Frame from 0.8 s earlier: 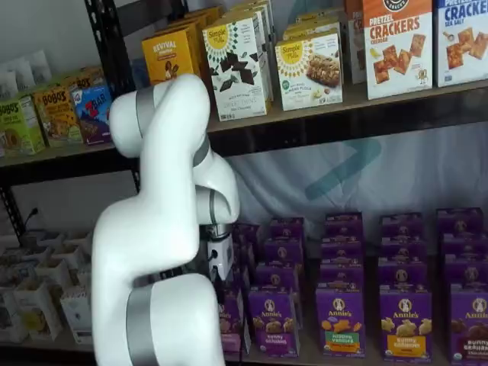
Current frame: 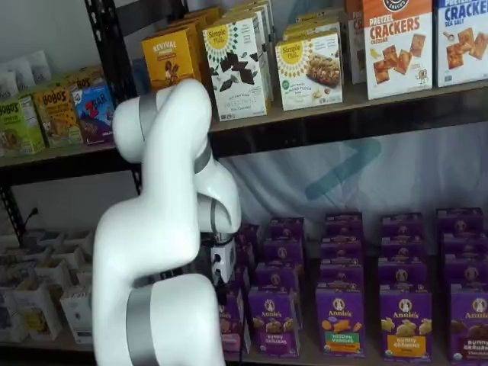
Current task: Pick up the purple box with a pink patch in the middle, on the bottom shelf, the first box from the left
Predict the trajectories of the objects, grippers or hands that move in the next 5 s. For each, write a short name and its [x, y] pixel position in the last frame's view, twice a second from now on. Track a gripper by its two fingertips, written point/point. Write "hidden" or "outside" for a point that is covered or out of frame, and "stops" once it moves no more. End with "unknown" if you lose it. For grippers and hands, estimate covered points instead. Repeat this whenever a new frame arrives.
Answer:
gripper: [223, 301]/[231, 279] [225, 305]/[232, 282] [227, 309]/[234, 286] [227, 314]/[235, 292] [227, 319]/[235, 297] [227, 319]/[234, 297] [228, 318]/[233, 301] [229, 317]/[233, 303] [229, 315]/[232, 305] [228, 314]/[231, 305] [224, 314]/[227, 305]

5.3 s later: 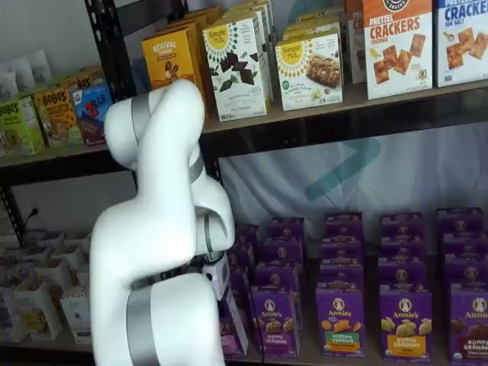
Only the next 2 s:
purple box with pink patch: [218, 321] [217, 320] [216, 317] [215, 313] [216, 310]
gripper: [222, 313]/[225, 303] [220, 310]/[223, 299] [216, 307]/[220, 296] [215, 298]/[218, 287] unknown

